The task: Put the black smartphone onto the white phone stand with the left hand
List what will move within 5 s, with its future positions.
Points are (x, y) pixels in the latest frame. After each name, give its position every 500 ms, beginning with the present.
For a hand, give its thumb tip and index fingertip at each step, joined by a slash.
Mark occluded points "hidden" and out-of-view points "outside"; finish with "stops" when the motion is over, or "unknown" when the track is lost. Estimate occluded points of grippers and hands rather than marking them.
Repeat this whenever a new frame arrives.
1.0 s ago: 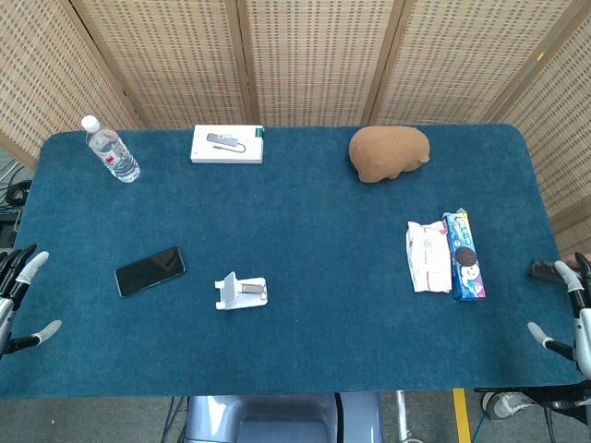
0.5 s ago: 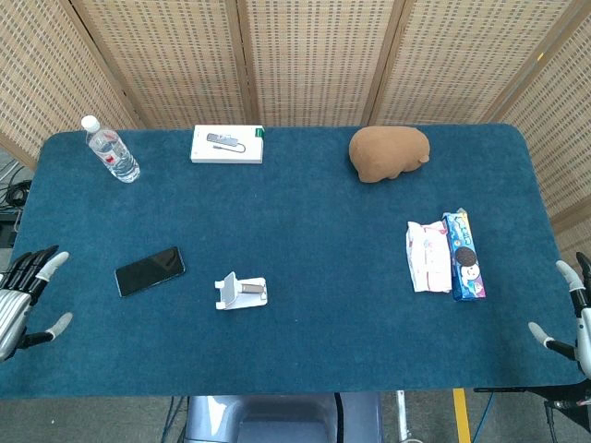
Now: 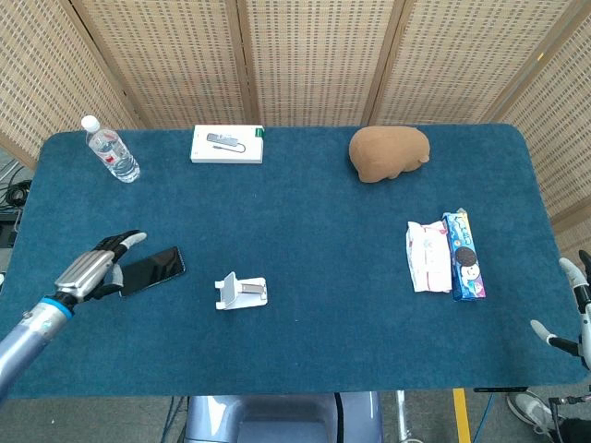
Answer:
black smartphone: (150, 271) (150, 271) (150, 271) (151, 273) (154, 278) (156, 278) (156, 278) (156, 278) (156, 278) (155, 277) (161, 271)
left robot hand: (116, 266)/(146, 235) (157, 257)/(183, 232) (163, 260)/(187, 237) (167, 268)/(193, 245) (184, 286)/(205, 257) (164, 299)/(187, 250) (166, 310)/(190, 263) (167, 307)/(191, 266) (169, 304)/(190, 269) (171, 301)/(187, 269) (174, 294)/(185, 257)

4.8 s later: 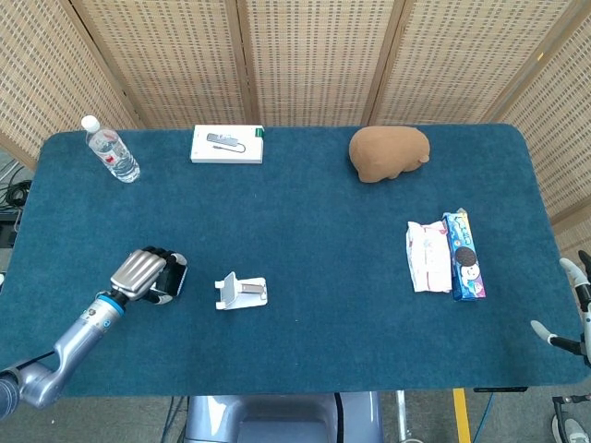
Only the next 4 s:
black smartphone: (157, 273) (168, 268) (193, 272) (212, 279) (220, 279) (220, 279) (219, 282) (230, 286) (234, 287)
left robot hand: (172, 297)/(186, 263) (178, 290)/(184, 249) (199, 295)/(201, 251) (217, 301)/(219, 259) (225, 300)/(226, 259) (225, 300)/(226, 259) (223, 302)/(224, 261) (222, 303)/(213, 240) (179, 293)/(164, 219)

